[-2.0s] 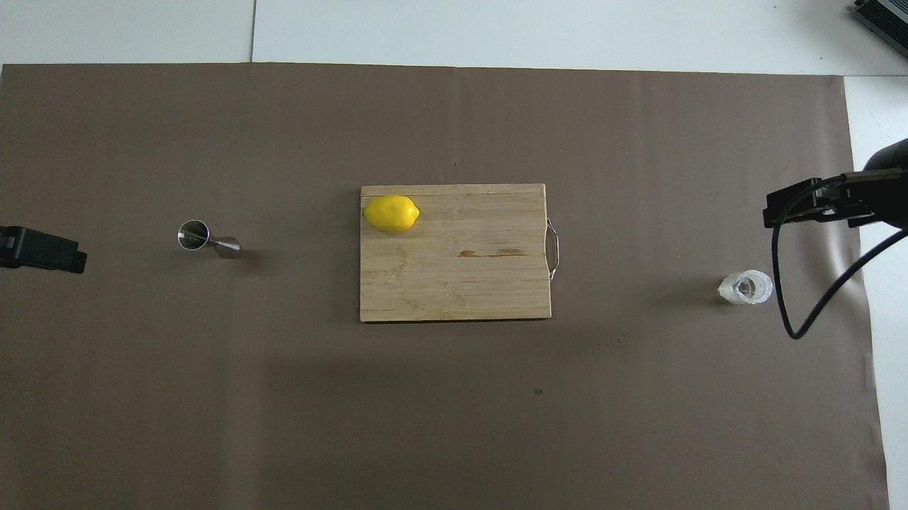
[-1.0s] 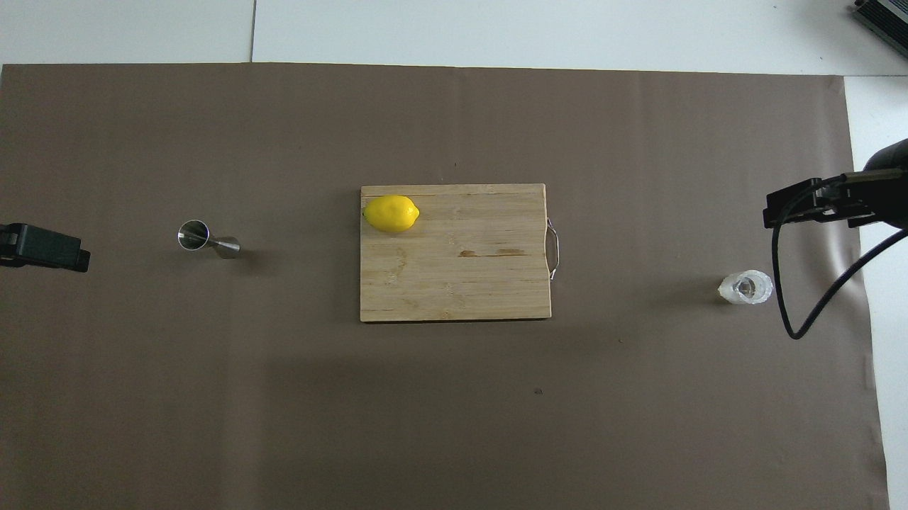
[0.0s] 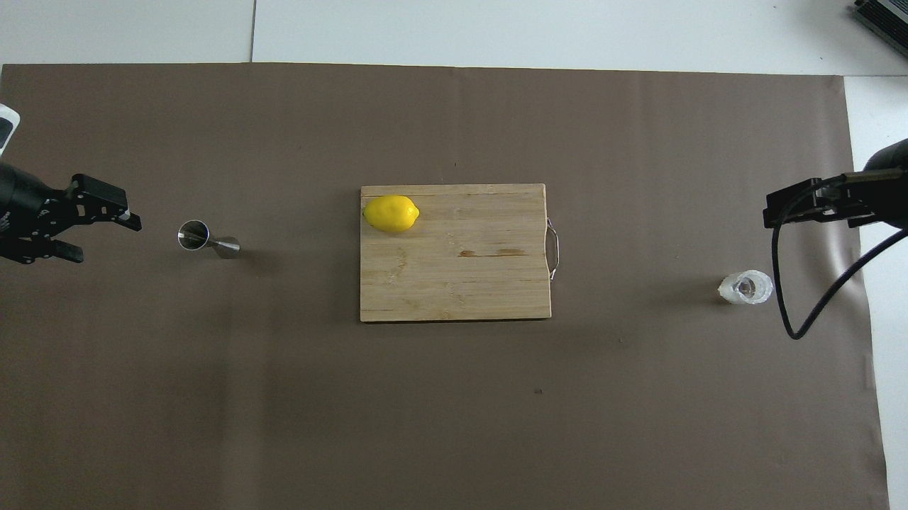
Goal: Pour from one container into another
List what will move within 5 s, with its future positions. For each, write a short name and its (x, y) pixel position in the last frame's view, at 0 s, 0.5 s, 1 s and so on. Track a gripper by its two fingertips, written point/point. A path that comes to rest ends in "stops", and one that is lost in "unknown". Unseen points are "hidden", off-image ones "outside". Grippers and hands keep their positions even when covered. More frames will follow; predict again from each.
robot's left gripper: (133, 224)/(78, 254) (159, 212)/(143, 271) (147, 219)/(169, 272) (151, 225)/(183, 265) (162, 223)/(197, 259) (168, 222)/(203, 257) (180, 223)/(209, 252) (178, 222)/(206, 249) (182, 224)/(206, 247) stops

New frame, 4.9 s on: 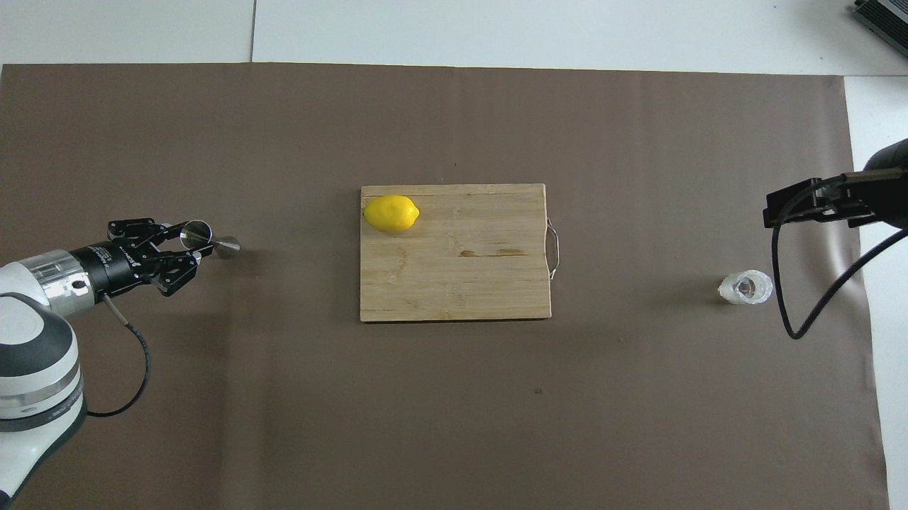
steel jigger: (209, 239) (213, 228) (244, 214) (338, 213) (421, 225) (463, 237) (492, 243) (503, 252) stops
robot's left gripper: (186, 226)/(206, 244) (187, 212)/(204, 233) (225, 197)/(240, 222) (321, 195)/(335, 224) (409, 211)/(427, 238) (450, 224)/(474, 246) (485, 231)/(508, 252) (492, 239)/(515, 260) (495, 242)/(519, 266) (488, 225)/(530, 266) (459, 183)/(503, 229)
robot's right gripper: (849, 217)/(770, 218) (849, 217)/(770, 218) (849, 217)/(770, 218) (849, 217)/(770, 218) (849, 217)/(770, 218) (849, 217)/(770, 218) (849, 217)/(770, 218) (849, 217)/(770, 218) (849, 217)/(770, 218) (848, 225)/(769, 226) (846, 243)/(767, 246)

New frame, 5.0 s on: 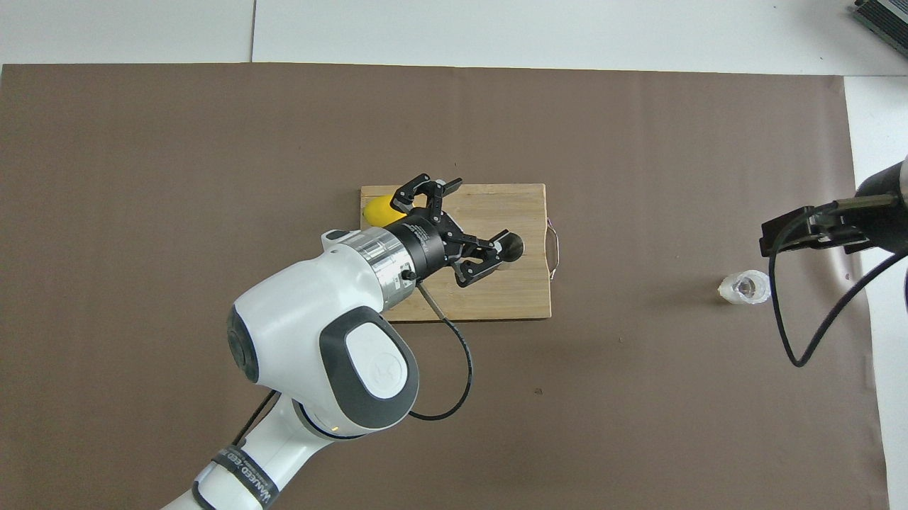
small clear glass: (745, 288) (745, 288) (745, 288) (745, 288) (745, 288) (745, 288) (745, 288) (744, 290) (740, 290) (729, 275) (705, 257)
robot's left gripper: (459, 183)/(503, 229) (393, 155)/(418, 214) (352, 140)/(354, 203) (281, 141)/(255, 192) (208, 176)/(151, 192) (153, 225)/(80, 231) (128, 248)/(49, 254) (140, 251)/(61, 255) (126, 251)/(47, 257) stops
robot's right gripper: (846, 243)/(767, 246) (849, 238)/(787, 271) (849, 234)/(823, 293) (791, 238)/(795, 296) (766, 249)/(776, 302) (758, 257)/(770, 307) (748, 266)/(760, 315) (735, 272)/(745, 320) (732, 282)/(737, 308) (730, 275)/(733, 302) (697, 241)/(695, 270)

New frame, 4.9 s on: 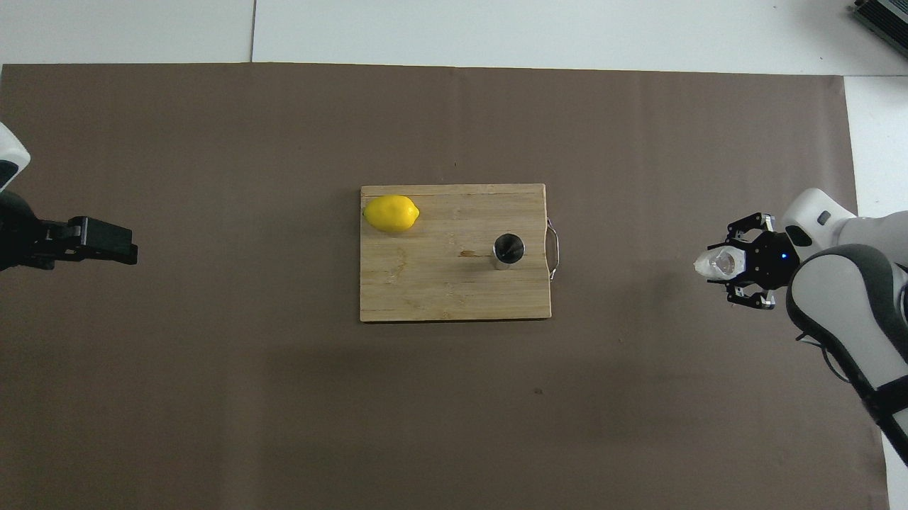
small clear glass: (721, 264) (666, 242) (613, 223) hidden hidden (555, 218) (554, 218) (547, 225) (547, 231) (547, 235) (545, 239)
robot's right gripper: (710, 250)/(710, 278) (671, 224)/(667, 254) (618, 210)/(611, 242) (575, 204)/(571, 235) (553, 200)/(555, 231) (544, 204)/(550, 234) (544, 204)/(552, 234) (535, 212)/(546, 241) (546, 216)/(558, 245) (538, 216)/(552, 245) (537, 220)/(547, 250)

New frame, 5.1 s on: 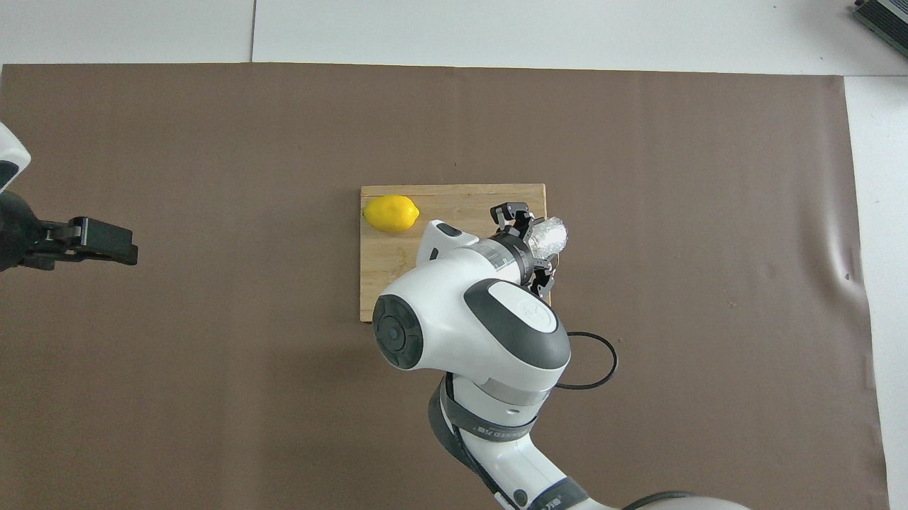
robot's right gripper: (538, 221)/(549, 250) (543, 213)/(554, 243) (542, 209)/(553, 238) (540, 210)/(551, 239) (537, 212)/(550, 241) (541, 222)/(555, 249) (541, 221)/(554, 249) (542, 206)/(549, 237) (548, 212)/(549, 245) (564, 228)/(560, 260) (596, 236)/(592, 266)

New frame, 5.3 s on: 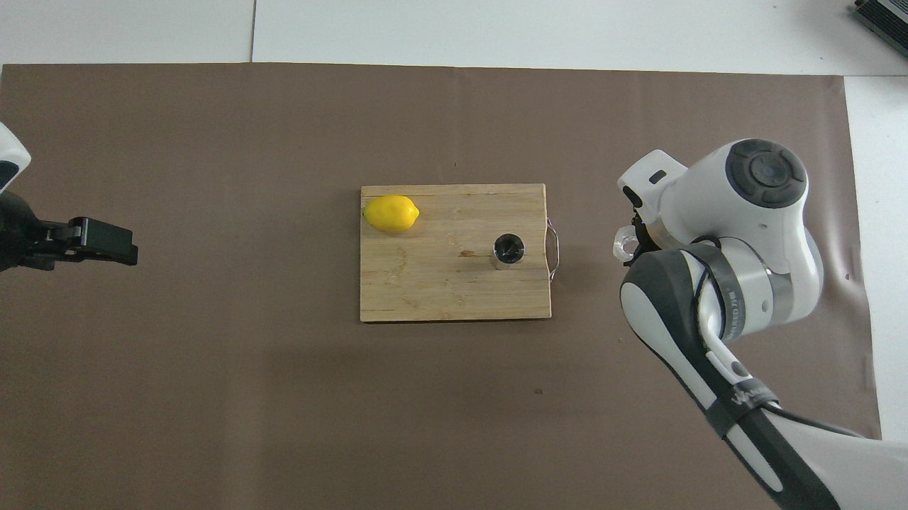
small clear glass: (630, 244) (667, 251) stops
robot's right gripper: (628, 234)/(627, 263) (662, 239)/(663, 267) (660, 240)/(664, 266) (648, 229)/(657, 273) (649, 220)/(653, 270) (671, 185)/(661, 239) (689, 166)/(666, 218) (751, 130)/(703, 173) (792, 153)/(726, 163) (865, 190)/(786, 183) (860, 203)/(781, 195)

